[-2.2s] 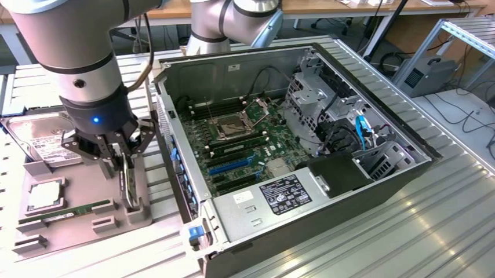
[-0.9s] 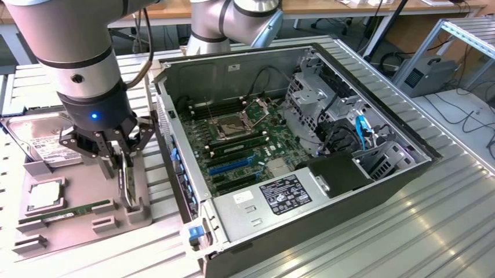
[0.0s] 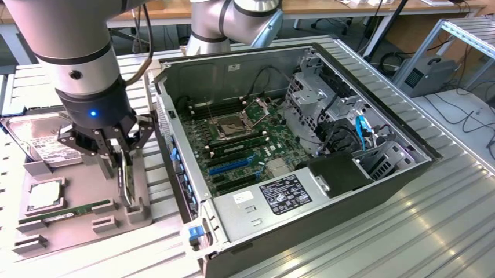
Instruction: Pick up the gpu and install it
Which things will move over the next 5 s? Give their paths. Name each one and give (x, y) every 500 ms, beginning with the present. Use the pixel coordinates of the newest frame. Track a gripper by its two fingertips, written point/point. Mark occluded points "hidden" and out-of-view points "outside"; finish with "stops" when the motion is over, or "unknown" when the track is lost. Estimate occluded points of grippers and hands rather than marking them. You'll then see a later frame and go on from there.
graphics card: (127, 176) (126, 175) (126, 174) (125, 173) (125, 172) (125, 171) (124, 170) (124, 170) (123, 168) stops
gripper: (129, 162)/(118, 164) (129, 161)/(118, 163) (129, 160)/(118, 162) (128, 159)/(117, 161) (128, 158)/(117, 160) (127, 157)/(117, 159) (127, 156)/(116, 158) (127, 155)/(116, 157) stops

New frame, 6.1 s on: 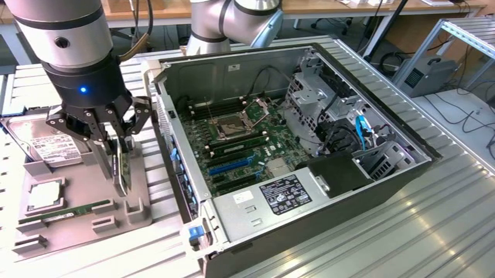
graphics card: (121, 164) (121, 163) (121, 162) (120, 161) (120, 160) (119, 159) (119, 158) (119, 157) stops
gripper: (125, 149)/(113, 151) (124, 148)/(113, 150) (124, 147)/(113, 149) (124, 146)/(112, 148) (123, 145)/(111, 146) (123, 144)/(111, 145) (123, 143)/(111, 144) (122, 141)/(110, 143) stops

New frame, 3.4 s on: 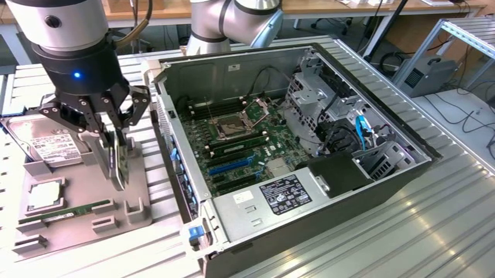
graphics card: (119, 158) (119, 157) (118, 156) (117, 155) (117, 154) (117, 153) (116, 152) (116, 151) stops
gripper: (122, 142)/(110, 144) (122, 141)/(110, 142) (122, 140)/(110, 141) (121, 138)/(109, 140) (121, 137)/(109, 139) (120, 136)/(108, 138) (120, 135)/(108, 137) (120, 134)/(107, 136) (119, 133)/(107, 134) stops

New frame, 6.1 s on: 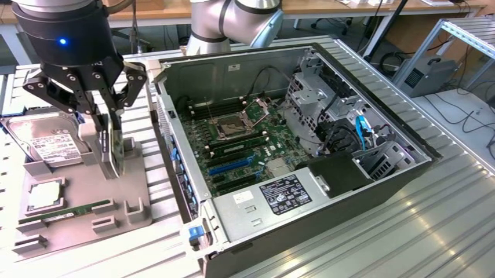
graphics card: (113, 144) (112, 143) (112, 142) (111, 140) (111, 139) (110, 138) (110, 136) (109, 135) stops
gripper: (117, 126)/(104, 128) (116, 124)/(103, 126) (116, 123)/(103, 125) (115, 122)/(102, 123) (115, 120)/(102, 122) (114, 119)/(101, 120) (114, 117)/(100, 119) (113, 115)/(100, 117) stops

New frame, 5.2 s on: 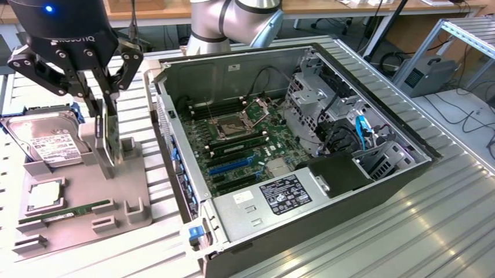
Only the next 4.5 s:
graphics card: (108, 131) (107, 130) (106, 128) (106, 127) (105, 126) (105, 125) (104, 125) stops
gripper: (112, 111)/(98, 113) (111, 110)/(98, 111) (111, 108)/(97, 110) (110, 107)/(96, 109) (110, 106)/(96, 108) (110, 105)/(96, 106) (109, 104)/(95, 105) stops

